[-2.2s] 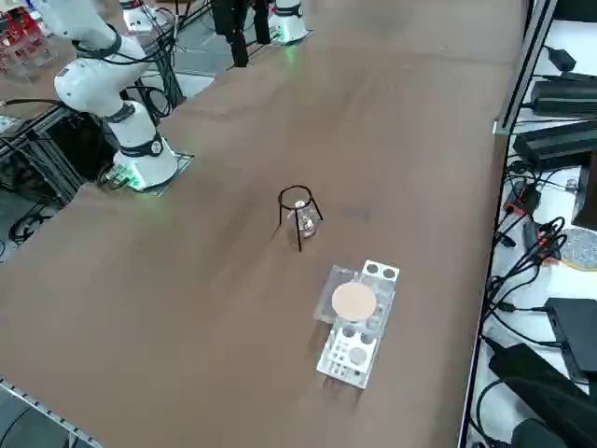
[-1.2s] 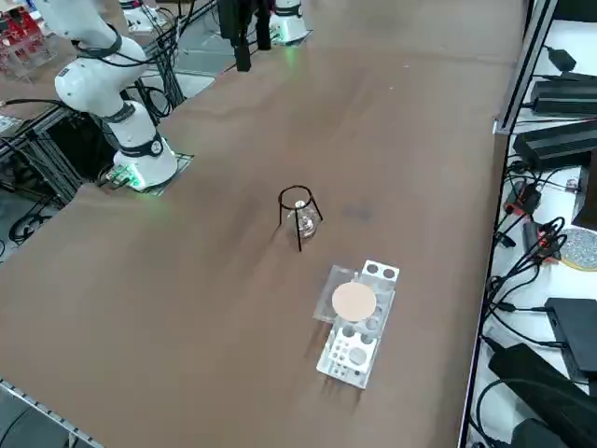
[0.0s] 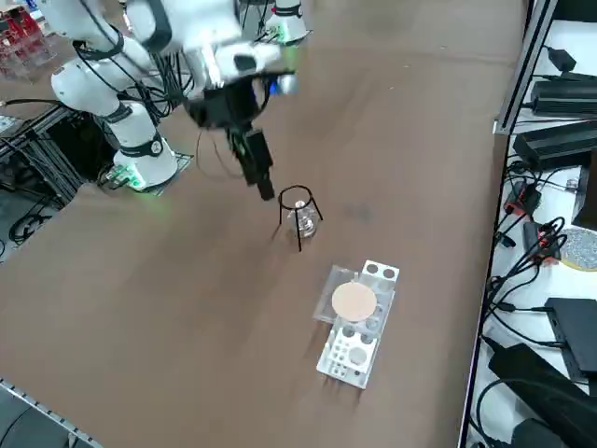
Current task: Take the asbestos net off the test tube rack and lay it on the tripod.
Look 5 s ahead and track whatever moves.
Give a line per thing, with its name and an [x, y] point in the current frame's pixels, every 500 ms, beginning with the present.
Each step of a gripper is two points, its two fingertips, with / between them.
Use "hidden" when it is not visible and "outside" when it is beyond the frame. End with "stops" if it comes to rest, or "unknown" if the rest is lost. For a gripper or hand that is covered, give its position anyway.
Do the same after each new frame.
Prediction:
gripper: [268, 198]/[253, 184] [273, 245]/[254, 240] [284, 275]/[265, 278] [300, 283]/[279, 288] [313, 299]/[290, 304] [320, 300]/[298, 305] [335, 297]/[314, 303] [338, 299]/[322, 303] [335, 302]/[326, 304] [333, 303]/[332, 303] [334, 299]/[333, 299]

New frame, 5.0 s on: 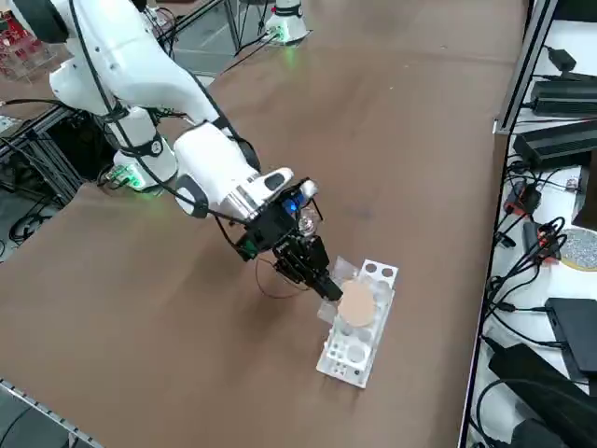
asbestos net with round beige centre: [355, 302] [358, 299] [360, 295] [365, 271] [360, 244] [345, 214] [329, 183] [319, 182] [308, 180] [300, 180] [299, 185]
gripper: [334, 299]/[333, 299] [326, 294]/[326, 294] [334, 287]/[333, 287] [341, 266]/[341, 265] [339, 232]/[338, 232] [330, 186]/[330, 186] [319, 159]/[319, 159] [310, 156]/[310, 156] [300, 159]/[300, 159] [299, 164]/[299, 165] [297, 171]/[297, 172]

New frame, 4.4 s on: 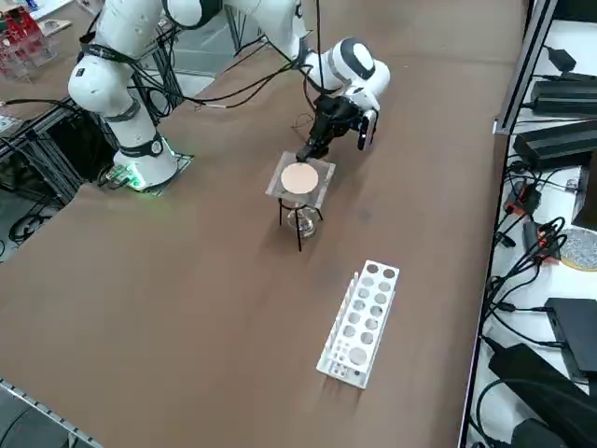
asbestos net with round beige centre: [300, 179] [299, 184] [298, 189] [297, 192] [296, 192] stops
gripper: [299, 162]/[299, 162] [297, 170]/[298, 170] [297, 175]/[297, 175] [296, 176]/[296, 176] [295, 177]/[295, 177] [294, 179]/[294, 179] [294, 179]/[294, 180] [293, 180]/[293, 181] [292, 172]/[295, 187] [297, 162]/[301, 187] [310, 139]/[316, 163]

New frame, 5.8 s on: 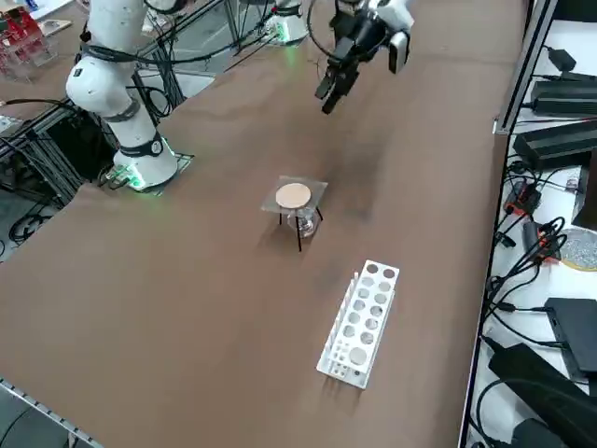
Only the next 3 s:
gripper: [318, 98]/[324, 113] [312, 117]/[322, 109] [306, 122]/[319, 97] [281, 92]/[295, 69] [254, 65]/[268, 45] [245, 56]/[261, 36] [252, 53]/[270, 33]

